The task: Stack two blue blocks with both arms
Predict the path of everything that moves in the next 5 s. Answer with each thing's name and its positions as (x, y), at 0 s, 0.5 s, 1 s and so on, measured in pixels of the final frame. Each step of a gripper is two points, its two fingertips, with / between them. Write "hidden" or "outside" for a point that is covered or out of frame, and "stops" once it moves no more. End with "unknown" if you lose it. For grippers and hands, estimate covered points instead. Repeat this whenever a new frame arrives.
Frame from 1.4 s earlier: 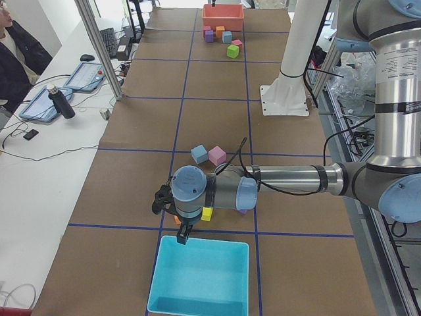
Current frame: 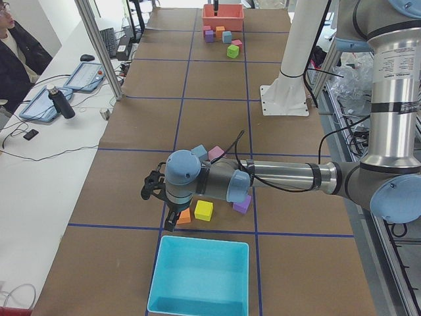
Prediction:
light blue block: (227, 38) (227, 38) (227, 38) (227, 38) (227, 38) (227, 37) (226, 35) (212, 36) (200, 39) (202, 60) (204, 80)
robot's right gripper: (216, 19)/(216, 14) (223, 30)/(223, 25) (227, 36)/(225, 30) (228, 39)/(227, 33) (230, 40)/(228, 35) (231, 43)/(229, 38) (230, 40)/(228, 37) (218, 31)/(217, 30) (202, 44)/(202, 42) (203, 72)/(203, 67) (207, 94)/(207, 89)

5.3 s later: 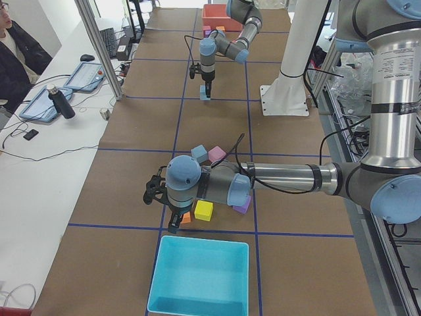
robot's left gripper: (175, 227)/(184, 203) (175, 227)/(184, 203) (176, 227)/(184, 204) (175, 227)/(184, 204) (175, 227)/(184, 203) (165, 213)/(177, 192) (163, 180)/(174, 162) (176, 163)/(178, 145) (189, 157)/(184, 141) (201, 155)/(194, 142) (204, 159)/(197, 146)
robot's right gripper: (209, 98)/(209, 92) (210, 99)/(211, 93) (210, 100)/(210, 94) (210, 99)/(211, 92) (206, 86)/(206, 77) (192, 58)/(192, 50) (194, 31)/(191, 23) (205, 8)/(201, 2) (218, 2)/outside stops

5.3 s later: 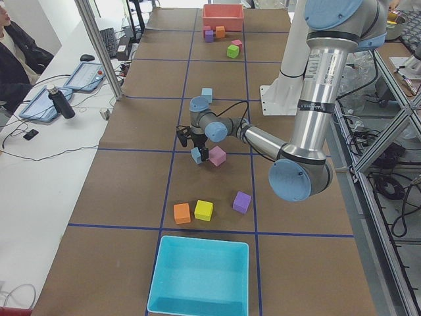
light blue block: (199, 154) (199, 155) (197, 141) (197, 123) (200, 97) (201, 86) (203, 85) (206, 86) stops
robot's left gripper: (203, 161)/(196, 149) (201, 163)/(195, 151) (199, 159)/(197, 151) (194, 124)/(192, 117) (198, 100)/(199, 93) (196, 91)/(198, 85) (200, 91)/(203, 86) (203, 91)/(205, 86) stops

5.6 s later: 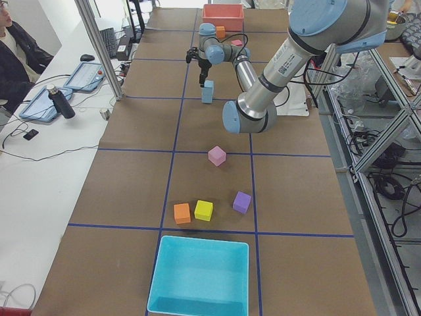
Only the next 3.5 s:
robot's left gripper: (202, 87)/(205, 77) (189, 92)/(192, 79) (172, 133)/(180, 120) (172, 197)/(182, 178) (183, 222)/(191, 200) (188, 216)/(195, 194) (188, 217)/(195, 195) (192, 219)/(198, 197)

